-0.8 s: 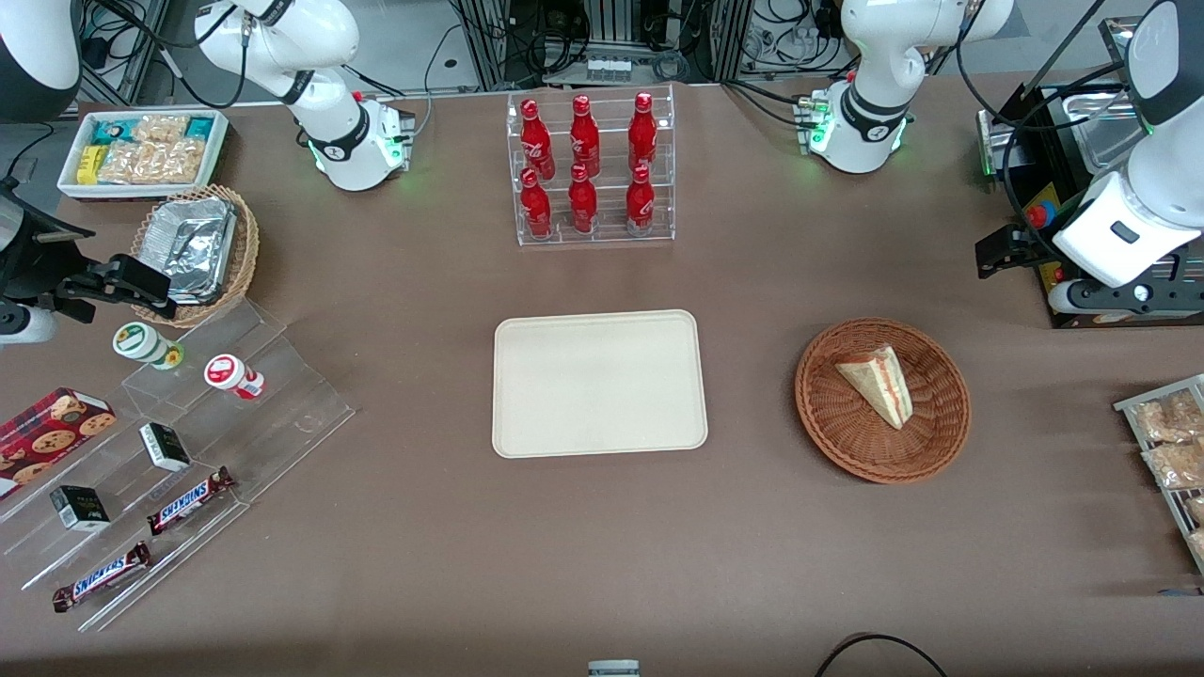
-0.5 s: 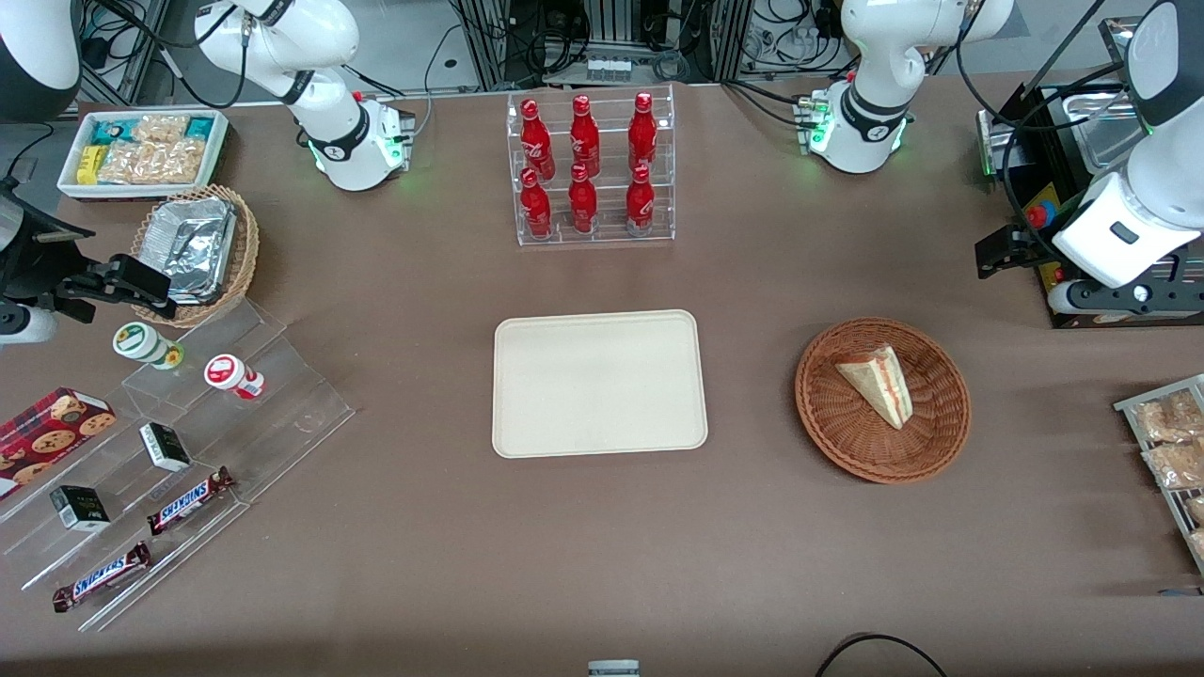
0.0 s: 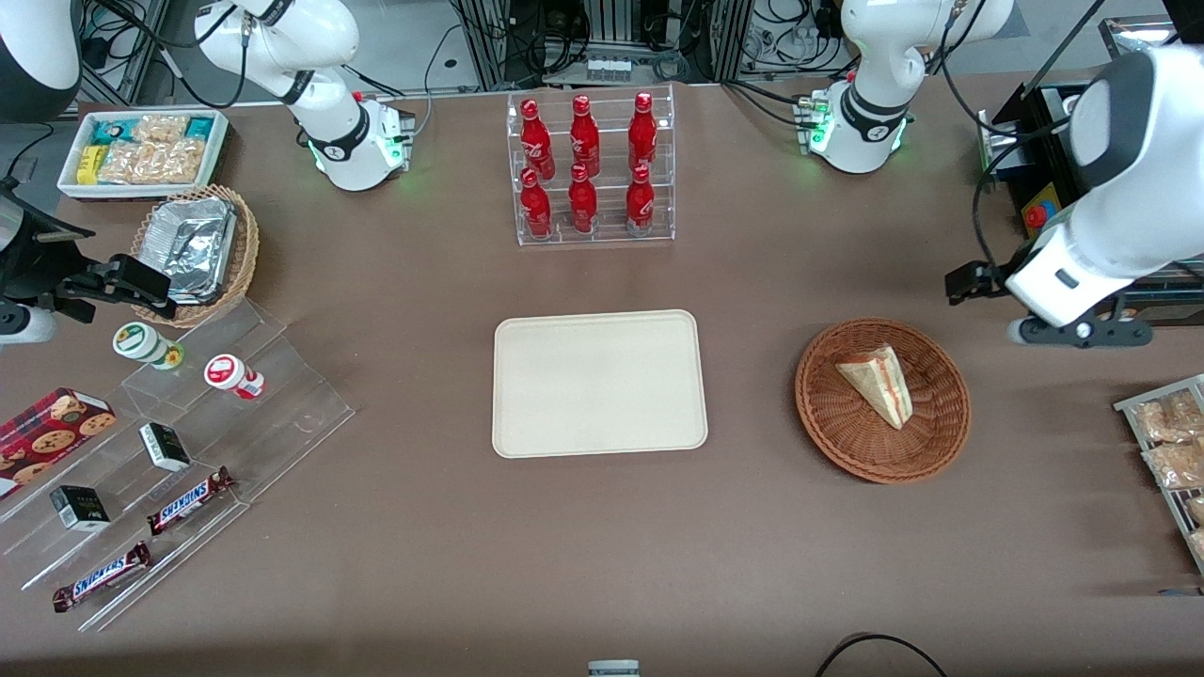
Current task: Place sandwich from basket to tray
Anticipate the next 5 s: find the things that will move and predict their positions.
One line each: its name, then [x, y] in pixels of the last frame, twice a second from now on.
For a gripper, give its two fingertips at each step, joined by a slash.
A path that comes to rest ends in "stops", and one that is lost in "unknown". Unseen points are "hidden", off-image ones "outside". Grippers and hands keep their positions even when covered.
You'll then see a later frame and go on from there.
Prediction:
triangular sandwich: [877, 384] [877, 384] [877, 384] [877, 384] [877, 384] [877, 384] [877, 384] [861, 383] [814, 383] [767, 382] [693, 381]
gripper: [954, 299]/[1024, 300] [918, 323]/[979, 323] [894, 346]/[948, 335] [877, 373]/[920, 345] [871, 381]/[911, 350] [865, 382]/[903, 351] [863, 378]/[895, 352] [873, 370]/[885, 360] [873, 364]/[880, 359] [779, 354]/[787, 351] [672, 341]/[680, 339]

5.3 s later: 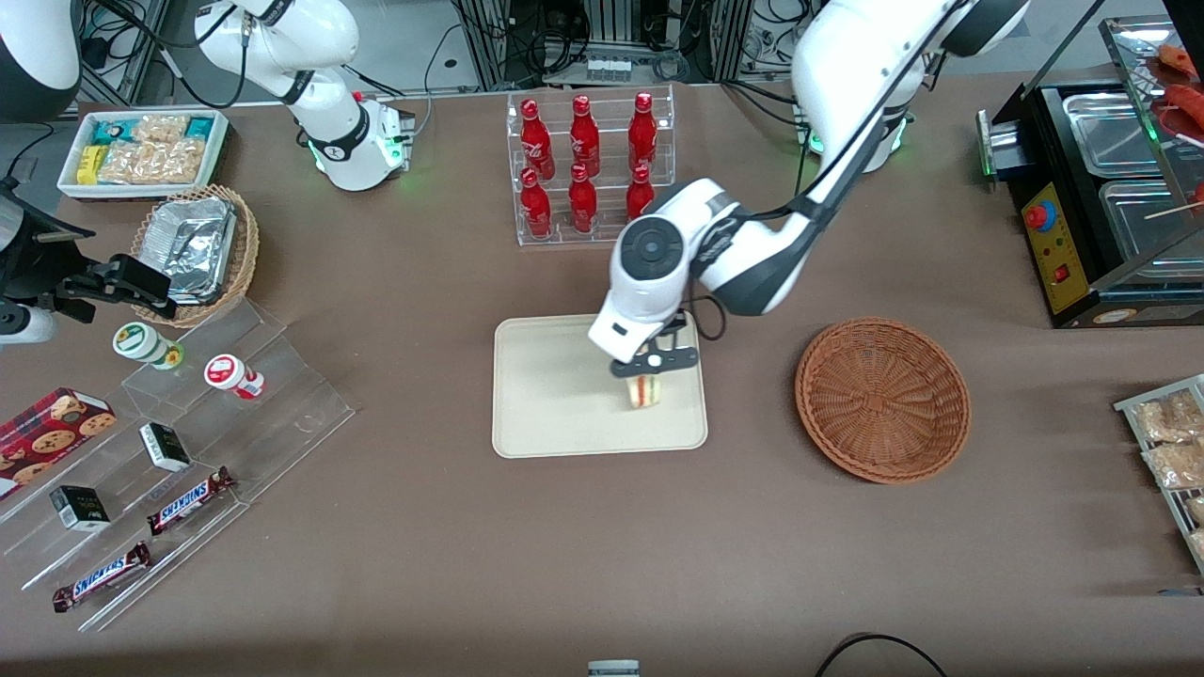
triangular sandwich: [641, 380] [610, 380] [602, 380] stops
gripper: [636, 341]/[645, 340] [606, 349]/[614, 347] [597, 354]/[604, 352] [592, 358]/[599, 356] [577, 366]/[608, 358] [563, 359]/[615, 347] [583, 344]/[639, 329] [659, 347]/[722, 346] [795, 338]/[861, 348] [874, 310]/[943, 324] [926, 265]/[1002, 278]

